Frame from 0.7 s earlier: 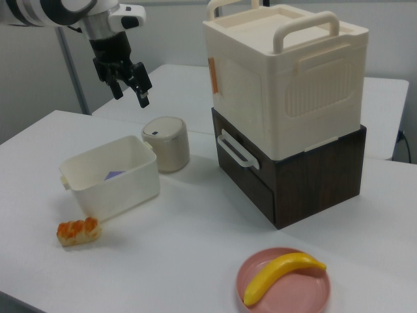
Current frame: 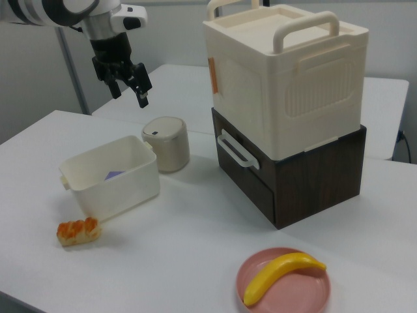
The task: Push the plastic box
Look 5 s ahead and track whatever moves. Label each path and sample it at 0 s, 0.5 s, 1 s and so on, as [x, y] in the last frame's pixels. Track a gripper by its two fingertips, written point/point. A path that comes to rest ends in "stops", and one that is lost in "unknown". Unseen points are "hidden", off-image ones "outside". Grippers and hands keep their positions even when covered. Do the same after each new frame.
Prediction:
white open plastic box: [111, 177] [111, 177] [111, 177] [111, 177] [111, 177] [111, 177] [111, 177] [111, 177] [109, 175] [108, 172] [106, 169]
gripper: [144, 106]/[119, 98] [143, 106]/[118, 99] [146, 120]/[112, 120] [144, 144]/[108, 150] [145, 162]/[113, 173] [150, 175]/[120, 188] [145, 180]/[116, 193] [145, 184]/[115, 197] [142, 184]/[112, 196] [141, 178]/[113, 190] [138, 176]/[109, 188]

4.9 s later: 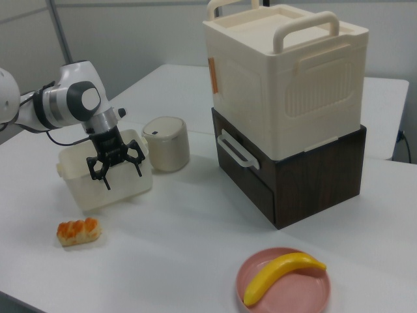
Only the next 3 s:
white open plastic box: [106, 170] [105, 167] [103, 164] stops
gripper: [139, 176]/[111, 188] [137, 166]/[109, 178] [135, 162]/[108, 174] [134, 153]/[107, 165] [145, 120]/[115, 128] [142, 106]/[119, 100] [144, 112]/[120, 102]

